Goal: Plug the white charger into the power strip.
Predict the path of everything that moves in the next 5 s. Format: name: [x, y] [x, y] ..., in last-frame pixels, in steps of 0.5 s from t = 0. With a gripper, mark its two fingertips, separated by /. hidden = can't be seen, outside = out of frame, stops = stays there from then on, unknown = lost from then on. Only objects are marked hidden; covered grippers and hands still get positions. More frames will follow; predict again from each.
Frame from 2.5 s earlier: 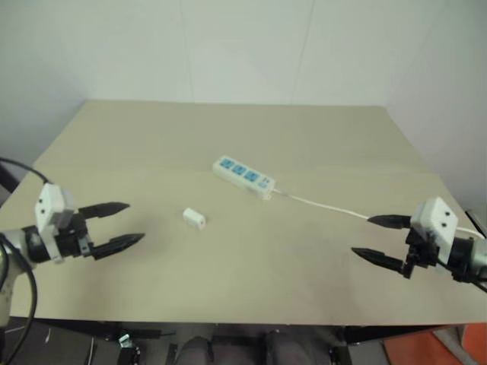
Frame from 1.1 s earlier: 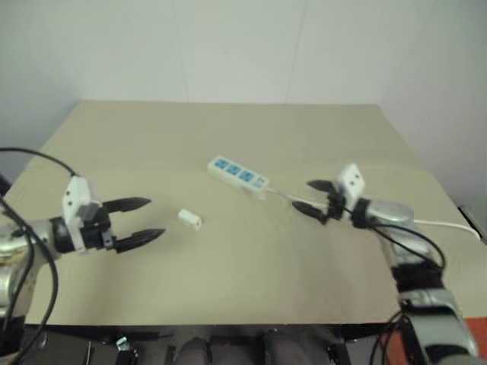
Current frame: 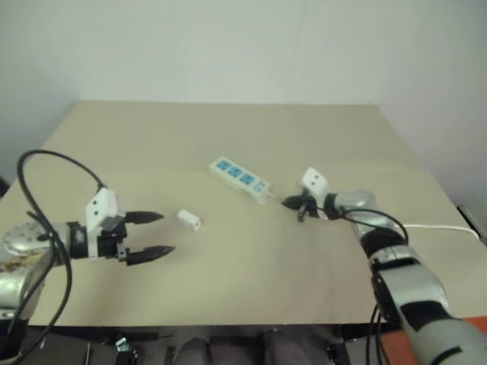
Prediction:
white power strip with blue sockets: [240, 179] [282, 212] [282, 212] [282, 212] [280, 212] [272, 219] [260, 231] [257, 238] stops
left gripper: [164, 217]/[176, 247] [160, 216]/[170, 245] [161, 210]/[170, 241] [164, 213]/[174, 245] [162, 213]/[173, 243] [174, 182]/[183, 216] [188, 171]/[187, 200] [195, 190]/[182, 214] [196, 199]/[185, 222] [198, 209]/[187, 230] [199, 214]/[190, 232]
right gripper: [282, 200]/[281, 203] [329, 238]/[322, 244] [332, 211]/[308, 227] [311, 216]/[289, 232] [304, 219]/[282, 236] [299, 222]/[281, 241] [290, 227]/[278, 252] [287, 230]/[276, 258] stops

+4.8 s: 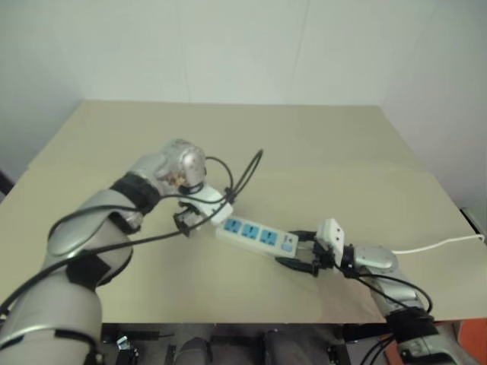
white power strip with blue sockets: [257, 237] [257, 237] [257, 237] [256, 238] [253, 239] [249, 240] [247, 241] stops
white charger: [193, 221] [199, 218] [207, 215] [220, 203] [230, 209] [240, 215] [252, 224] [255, 228] [259, 232] [260, 235] [259, 237]
left gripper: [199, 214]/[189, 235] [203, 213]/[195, 229] [210, 212]/[205, 224] [227, 203]/[223, 212] [238, 205]/[236, 214] [250, 206]/[249, 217] [262, 212]/[261, 223] [266, 217]/[265, 228] [269, 222]/[269, 233] [270, 225]/[269, 237] [269, 227]/[268, 239]
right gripper: [287, 232]/[275, 259] [287, 232]/[275, 259] [287, 232]/[275, 259] [286, 232]/[274, 258] [282, 231]/[272, 258] [277, 230]/[269, 257] stops

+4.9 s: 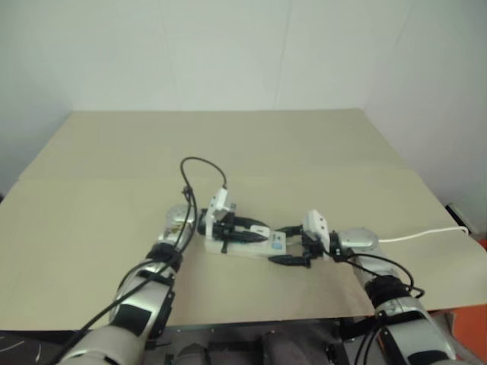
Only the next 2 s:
left gripper: [269, 227]/[269, 239] [266, 227]/[266, 243] [263, 227]/[261, 253] [230, 194]/[231, 224] [163, 197]/[171, 229]
right gripper: [274, 230]/[267, 259] [273, 230]/[267, 259] [272, 230]/[266, 259] [274, 230]/[267, 261] [318, 227]/[315, 260]

